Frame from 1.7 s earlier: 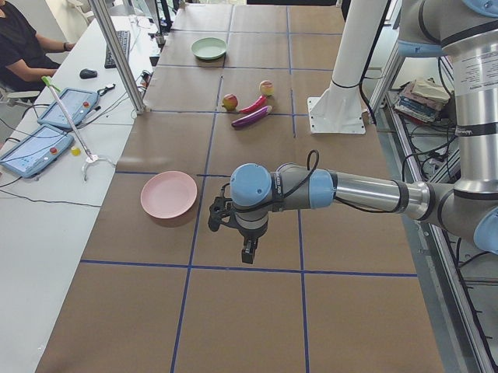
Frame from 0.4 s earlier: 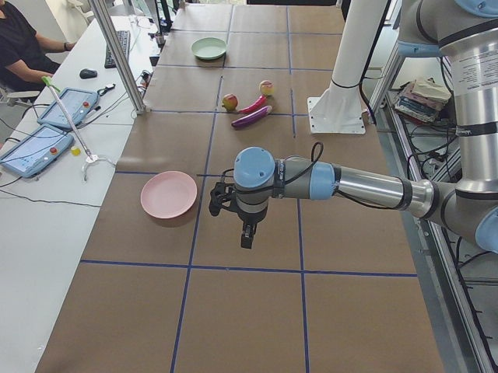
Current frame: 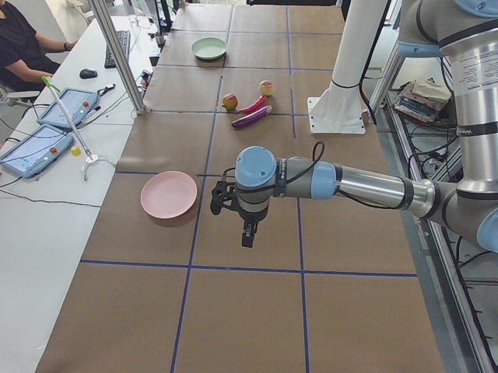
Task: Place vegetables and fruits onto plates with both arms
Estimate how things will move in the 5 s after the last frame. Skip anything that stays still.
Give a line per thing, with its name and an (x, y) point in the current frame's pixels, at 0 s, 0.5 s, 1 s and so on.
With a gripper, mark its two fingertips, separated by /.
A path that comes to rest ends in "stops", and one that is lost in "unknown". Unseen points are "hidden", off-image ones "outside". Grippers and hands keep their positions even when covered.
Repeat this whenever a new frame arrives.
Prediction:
yellow-pink peach: (266, 88) (266, 88) (266, 88) (266, 88) (266, 88) (266, 88) (266, 88) (261, 82) (247, 67) (233, 52) (212, 37)
robot's left gripper: (249, 242)/(255, 215) (250, 243)/(256, 216) (250, 243)/(256, 215) (249, 238)/(255, 211) (250, 235)/(256, 208) (251, 237)/(257, 210) (251, 237)/(257, 210) (251, 236)/(257, 210) (250, 236)/(257, 209) (246, 211)/(250, 186) (245, 154)/(244, 136)
robot's right gripper: (251, 7)/(248, 1) (251, 9)/(248, 3) (248, 22)/(246, 17) (251, 45)/(252, 42) (264, 76)/(267, 70) (266, 91)/(270, 81) (265, 91)/(268, 80) (265, 94)/(268, 82) (259, 87)/(261, 77) (232, 57)/(232, 46) (211, 42)/(210, 32)

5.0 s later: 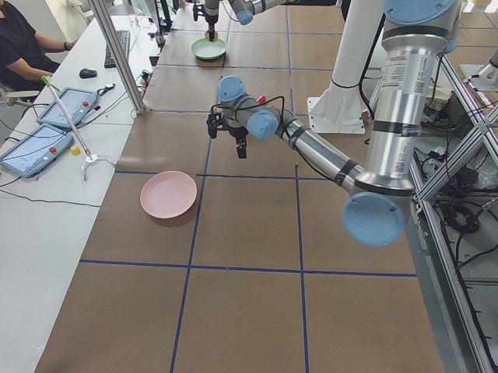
yellow-pink peach: (211, 36) (212, 39) (212, 43) (213, 46) (211, 48) stops
red-green pomegranate: hidden hidden hidden (230, 102) hidden hidden hidden (230, 102) (230, 102) (230, 102) (216, 79)
purple eggplant: hidden hidden hidden (250, 118) (234, 123) (219, 128) (201, 155) (183, 187) (174, 200) stops
robot's left gripper: (246, 151)/(245, 133) (255, 129)/(250, 116) (250, 128)/(243, 116) (248, 129)/(241, 118) (238, 123)/(234, 118) (204, 138)/(202, 131) (166, 178)/(164, 172) (154, 198)/(151, 187) (153, 198)/(150, 181) (169, 173)/(163, 157) (215, 136)/(205, 122)
robot's right gripper: (210, 42)/(210, 32) (209, 43)/(209, 33) (210, 42)/(209, 33) (211, 42)/(211, 35) (221, 57)/(223, 51) (231, 74)/(234, 68) (233, 92)/(238, 85) (232, 100)/(237, 92) (228, 105)/(233, 96) (227, 106)/(232, 98) (214, 86)/(219, 79)

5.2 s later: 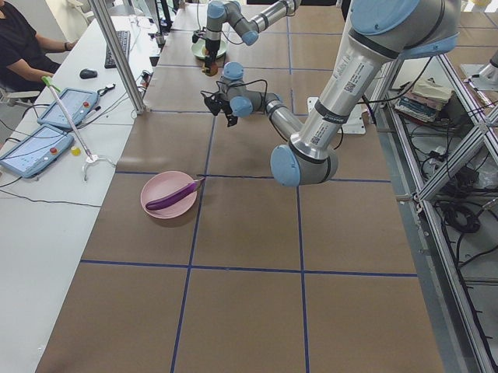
red-green pomegranate: (210, 68) (205, 49) (205, 40) (205, 32) (208, 35) stops
red chili pepper: hidden hidden hidden (249, 107) (221, 116) (192, 125) (175, 142) (169, 165) (162, 188) (160, 196) (160, 196)
robot's left gripper: (229, 126)/(219, 113) (251, 113)/(240, 102) (253, 111)/(242, 101) (256, 111)/(245, 102) (239, 104)/(236, 102) (198, 120)/(196, 117) (162, 158)/(161, 154) (152, 182)/(151, 179) (162, 176)/(158, 161) (217, 178)/(214, 158) (247, 196)/(251, 176)
robot's right gripper: (208, 73)/(212, 66) (199, 45)/(201, 37) (201, 36)/(203, 28) (205, 38)/(206, 29) (205, 39)/(206, 30) (206, 34)/(208, 27) (218, 30)/(218, 24) (241, 21)/(240, 16) (249, 18)/(249, 13) (251, 14)/(250, 9) (251, 9)/(249, 3)

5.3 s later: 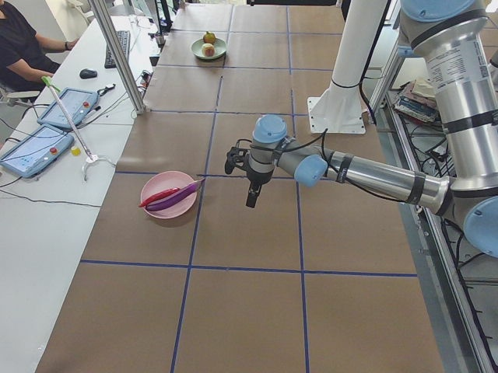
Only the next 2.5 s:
robot's left gripper: (253, 220)/(260, 198) (258, 233)/(264, 209) (261, 238)/(265, 212) (265, 240)/(268, 215) stops

